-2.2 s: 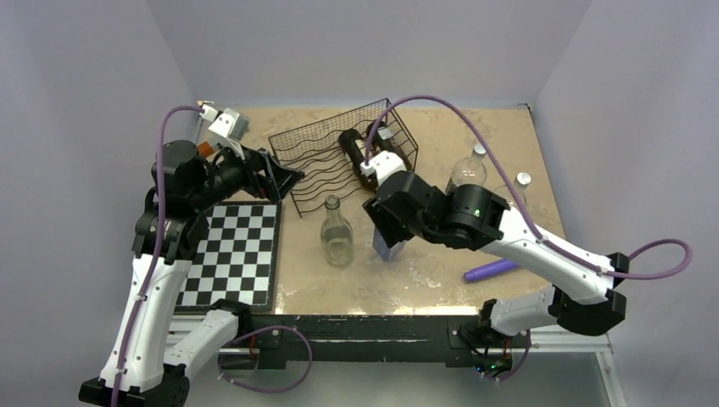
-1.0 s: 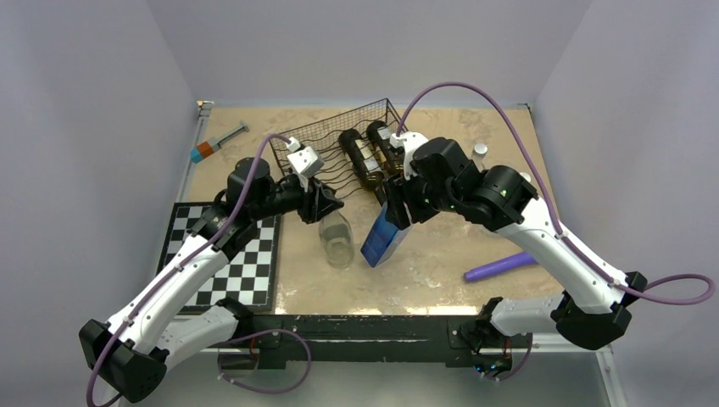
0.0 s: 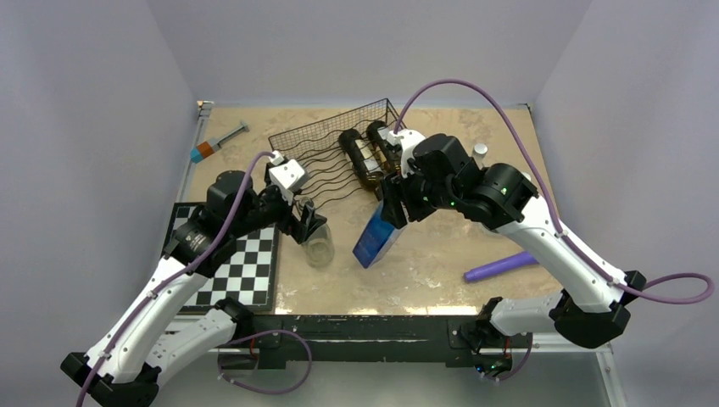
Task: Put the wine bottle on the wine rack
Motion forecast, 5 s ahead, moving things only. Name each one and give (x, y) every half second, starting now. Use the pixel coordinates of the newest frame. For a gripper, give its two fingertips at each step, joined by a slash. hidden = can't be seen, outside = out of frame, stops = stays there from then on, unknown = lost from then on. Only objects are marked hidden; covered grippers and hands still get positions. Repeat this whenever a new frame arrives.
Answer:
blue square bottle: (381, 229) (385, 216) (402, 190) (409, 173) (408, 164) (408, 158) (411, 154) (417, 153) (420, 169) (423, 176) (424, 177)
robot's left gripper: (303, 191)/(326, 218) (304, 160)/(329, 193) (362, 146)/(375, 181) (384, 166)/(391, 199) (380, 165)/(386, 197) (378, 164)/(381, 191) (374, 147)/(380, 174) (377, 124)/(382, 152) (395, 129)/(394, 155) (407, 131)/(404, 153) (410, 133)/(405, 155)
robot's right gripper: (384, 214)/(405, 202) (388, 199)/(410, 187) (411, 167)/(434, 165) (425, 157)/(445, 159) (426, 150)/(443, 155) (424, 142)/(440, 148) (421, 137)/(443, 143) (457, 128)/(491, 125) (437, 156)/(469, 147) (421, 197)/(451, 185) (420, 202)/(450, 188)

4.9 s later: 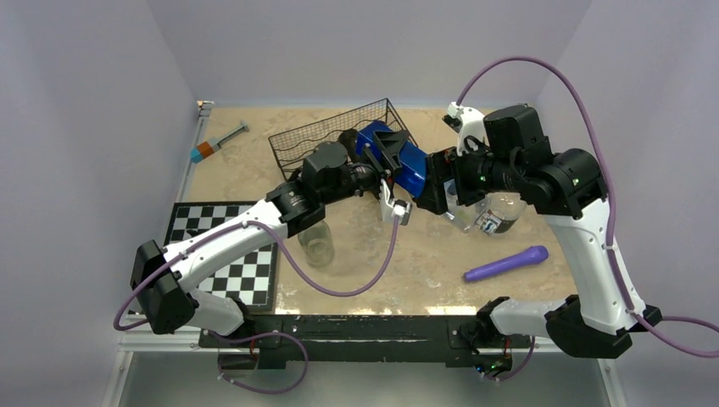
blue square bottle: (424, 177) (425, 177) (425, 174) (427, 170) (432, 166) (436, 178) (389, 215) (377, 226) (370, 220) (364, 213) (357, 205)
robot's left gripper: (409, 134)/(404, 155) (411, 134)/(404, 156) (409, 130)/(403, 152) (408, 110)/(404, 144) (407, 108)/(406, 143) (383, 77)/(398, 121) (321, 68)/(360, 106) (299, 92)/(341, 125) (308, 103)/(347, 136) (324, 117)/(359, 149) (326, 123)/(360, 155)
robot's right gripper: (418, 202)/(450, 188) (422, 201)/(446, 189) (421, 199)/(444, 187) (424, 191)/(448, 180) (432, 184)/(459, 175) (432, 195)/(457, 188) (392, 241)/(411, 229) (378, 246)/(396, 234) (371, 244)/(389, 232) (366, 236)/(384, 226) (356, 223)/(375, 214)

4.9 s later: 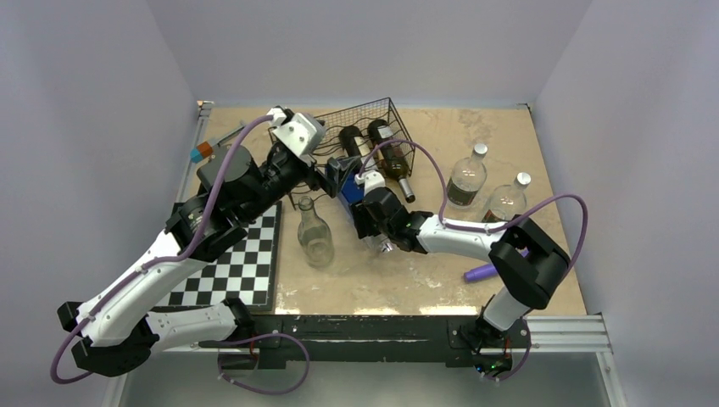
blue square bottle: (358, 207) (345, 192) (339, 179) (337, 173) (336, 172) (330, 174) (329, 174) (329, 174) (329, 174) (334, 174) (358, 173)
black wire wine rack: (343, 153) (343, 153) (343, 153) (343, 152) (343, 150) (343, 150) (343, 150) (343, 150) (343, 150) (346, 149) (365, 147)
dark wine bottle: (363, 163) (363, 163) (363, 163) (362, 162) (361, 161) (361, 161) (361, 161) (361, 161) (361, 161) (365, 160) (385, 156)
dark wine bottle: (392, 155) (392, 155) (392, 155) (391, 155) (390, 155) (390, 155) (390, 155) (390, 155) (390, 155) (394, 153) (413, 147)
robot's left gripper: (326, 123)/(360, 155) (327, 126)/(360, 158) (330, 130)/(362, 162) (329, 130)/(361, 161) (328, 130)/(361, 161) (326, 129)/(359, 160) (298, 109)/(336, 122) (262, 151)/(292, 143) (279, 171)/(300, 165) (287, 174)/(298, 171) (313, 175)/(327, 173)
robot's right gripper: (357, 223)/(375, 215) (343, 212)/(362, 205) (334, 194)/(353, 190) (329, 189)/(348, 187) (329, 186)/(349, 184) (323, 177)/(346, 175) (341, 162)/(366, 158) (366, 187)/(386, 180) (374, 186)/(394, 179) (376, 189)/(397, 182) (355, 203)/(377, 182)

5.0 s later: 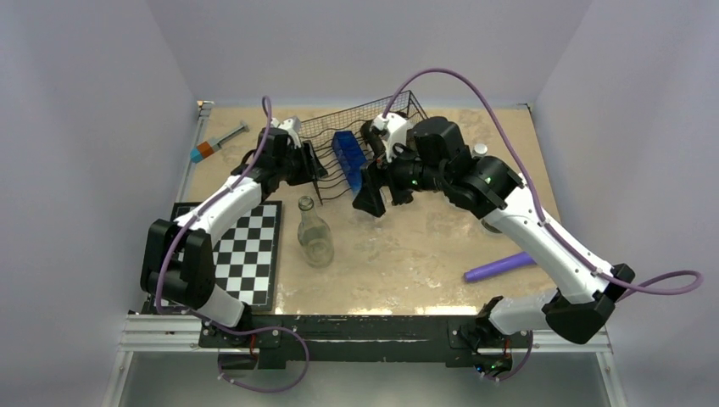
clear glass bottle: (315, 236) (315, 236) (315, 236) (315, 236) (317, 236) (346, 231) (383, 213) (379, 226) (378, 222) (384, 213) (391, 201)
robot's left gripper: (313, 175)/(327, 172) (271, 147)/(296, 142) (230, 158)/(255, 146) (234, 166)/(258, 154) (237, 166)/(262, 155) (265, 152)/(289, 149) (336, 177)/(346, 199) (378, 207)/(373, 236) (390, 218)/(377, 244) (398, 214)/(381, 235) (406, 204)/(397, 234)
robot's right gripper: (354, 204)/(377, 183) (311, 215)/(328, 187) (295, 218)/(308, 195) (296, 222)/(306, 203) (300, 217)/(306, 206) (332, 205)/(339, 194) (382, 182)/(392, 173) (379, 193)/(388, 184) (384, 183)/(393, 175) (388, 167)/(399, 161) (393, 150)/(404, 144)

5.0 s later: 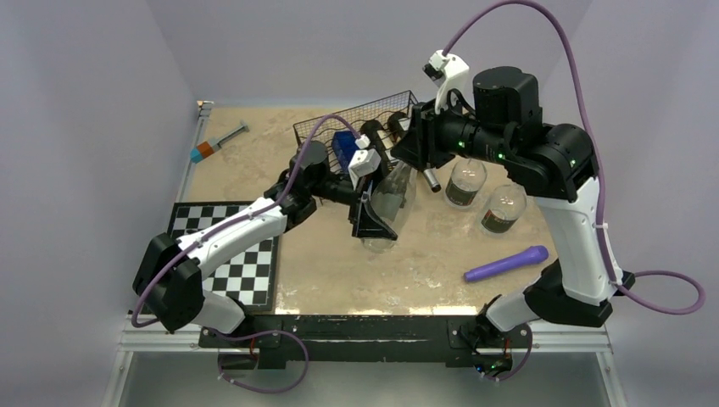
clear glass bottle: (392, 200) (397, 197) (398, 189) (401, 182) stops
robot's left gripper: (405, 206)/(397, 236) (407, 212)/(405, 241) (395, 198)/(400, 230) (374, 164)/(383, 199) (373, 147)/(374, 182) (375, 151)/(374, 185) (374, 151)/(371, 184) (372, 154)/(368, 187) (374, 151)/(369, 184) (376, 145)/(371, 177) (376, 135)/(372, 170)
robot's right gripper: (394, 149)/(406, 142) (406, 146)/(418, 141) (397, 150)/(427, 136) (427, 135)/(466, 124) (409, 171)/(435, 162) (403, 203)/(423, 195) (400, 210)/(416, 204) (396, 212)/(416, 205) (399, 214)/(413, 208) (401, 209)/(416, 203) (404, 205)/(419, 197)

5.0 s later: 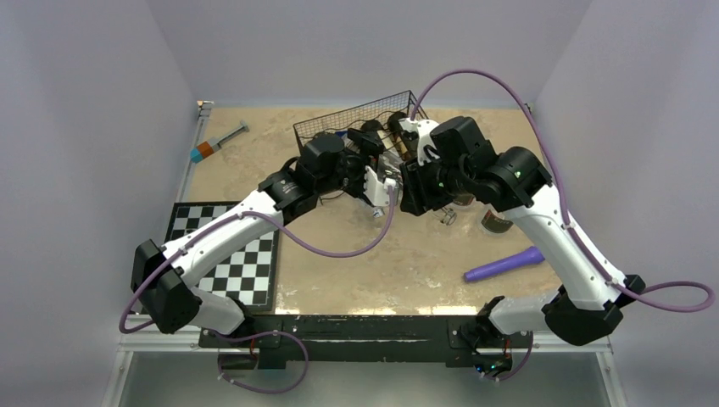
clear glass bottle: (404, 182) (402, 183) (403, 181) (402, 168) (396, 156) (374, 182) (368, 207) (361, 214) (355, 214) (354, 211) (350, 205)
robot's left gripper: (376, 135)/(373, 171) (368, 142)/(367, 177) (370, 137)/(369, 169) (374, 139)/(369, 167) (356, 134)/(364, 168) (304, 120)/(340, 151) (290, 125)/(328, 150) (288, 125)/(328, 148) (286, 142)/(322, 146) (298, 170)/(325, 163) (313, 178)/(319, 175)
robot's right gripper: (404, 205)/(419, 197) (401, 208)/(415, 200) (407, 202)/(422, 194) (414, 193)/(431, 185) (412, 184)/(428, 177) (392, 212)/(405, 205) (381, 234)/(393, 228) (374, 242)/(385, 237) (369, 241)/(380, 235) (369, 237)/(380, 232) (361, 230)/(372, 225)

